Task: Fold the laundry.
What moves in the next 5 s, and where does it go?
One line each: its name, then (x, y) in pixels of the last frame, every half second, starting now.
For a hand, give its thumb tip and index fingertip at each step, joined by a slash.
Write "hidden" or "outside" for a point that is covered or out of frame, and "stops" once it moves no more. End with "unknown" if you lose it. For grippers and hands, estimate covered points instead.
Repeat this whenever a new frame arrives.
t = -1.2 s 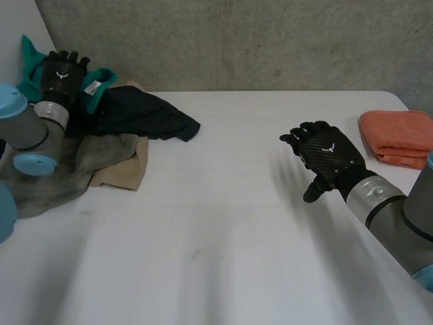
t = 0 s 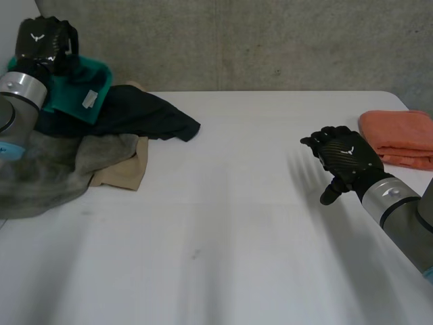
green towel: (66, 87) (168, 140) (180, 171) (170, 170) (191, 169) (235, 203) (243, 210) (240, 195) (237, 161) (246, 179) (247, 191)
left robot hand: (76, 68)/(74, 56) (248, 124)/(255, 113) (199, 130)/(216, 88) (136, 167)/(155, 136) (162, 130)/(172, 109) (208, 185)/(219, 139) (202, 200)/(216, 152) (190, 189)/(205, 148) (191, 161)/(203, 134) (184, 204)/(196, 169) (174, 212)/(189, 181)
right robot hand: (323, 202)/(301, 141) (333, 199)/(313, 139) (324, 215)/(307, 155) (317, 230)/(297, 169) (323, 227)/(303, 167) (338, 213)/(325, 152) (311, 205)/(303, 167) (293, 190)/(286, 169) (306, 160)/(293, 140) (301, 203)/(285, 185) (299, 219)/(283, 200)

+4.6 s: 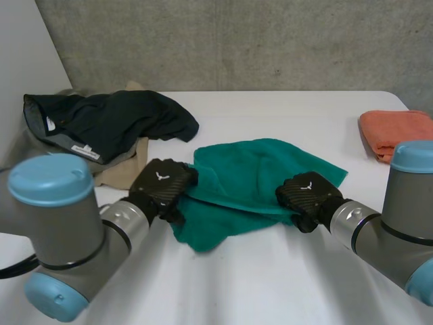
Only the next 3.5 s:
green towel: (249, 190) (246, 192) (245, 192) (240, 173) (235, 154) (236, 152) (247, 175) (258, 199)
left robot hand: (182, 222)/(194, 183) (172, 209)/(187, 180) (160, 176)/(168, 162) (133, 136)/(142, 121) (107, 95)/(116, 80) (95, 96)/(104, 80) (104, 158)/(114, 141) (113, 220)/(125, 202)
right robot hand: (298, 222)/(281, 203) (300, 218)/(284, 200) (302, 222)/(284, 198) (347, 176)/(336, 155) (392, 130)/(387, 112) (420, 121)/(417, 106) (423, 170)/(414, 156) (425, 218)/(411, 206)

